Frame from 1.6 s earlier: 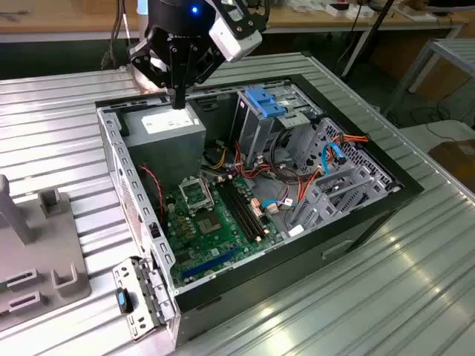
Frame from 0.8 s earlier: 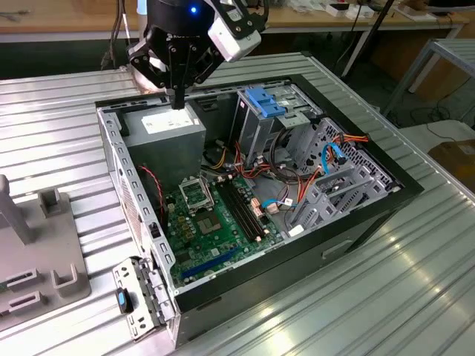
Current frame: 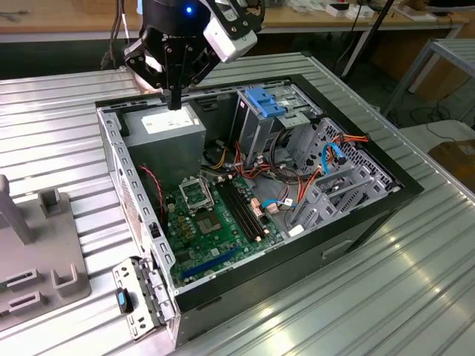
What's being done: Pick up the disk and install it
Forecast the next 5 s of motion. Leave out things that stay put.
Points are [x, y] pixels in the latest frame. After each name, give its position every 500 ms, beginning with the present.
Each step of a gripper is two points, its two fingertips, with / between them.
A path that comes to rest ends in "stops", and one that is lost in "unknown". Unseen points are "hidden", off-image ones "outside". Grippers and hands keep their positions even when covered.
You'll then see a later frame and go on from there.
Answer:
gripper: [177, 107]/[177, 107] [176, 107]/[175, 107] [175, 107]/[175, 107] [173, 107]/[172, 107] [169, 108]/[168, 108] [168, 108]/[168, 108] [165, 109]/[165, 109] [161, 109]/[161, 109] [153, 111]/[153, 111] [142, 113]/[142, 113] [134, 114]/[133, 114]

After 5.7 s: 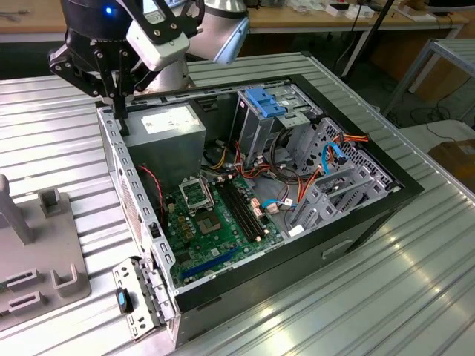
gripper: [124, 116]/[123, 116] [122, 116]/[122, 116] [119, 117]/[118, 117] [112, 118]/[111, 118] [104, 119]/[103, 119] [96, 120]/[95, 121] [88, 122]/[87, 122] [81, 123]/[81, 123] [72, 125]/[71, 125] [63, 126]/[62, 126] [52, 128]/[51, 128]

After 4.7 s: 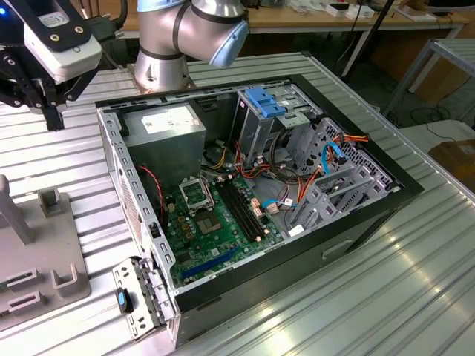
gripper: [60, 127]/[59, 127] [46, 129]/[46, 129] [30, 132]/[29, 132] [11, 135]/[11, 135] outside outside outside outside outside outside outside

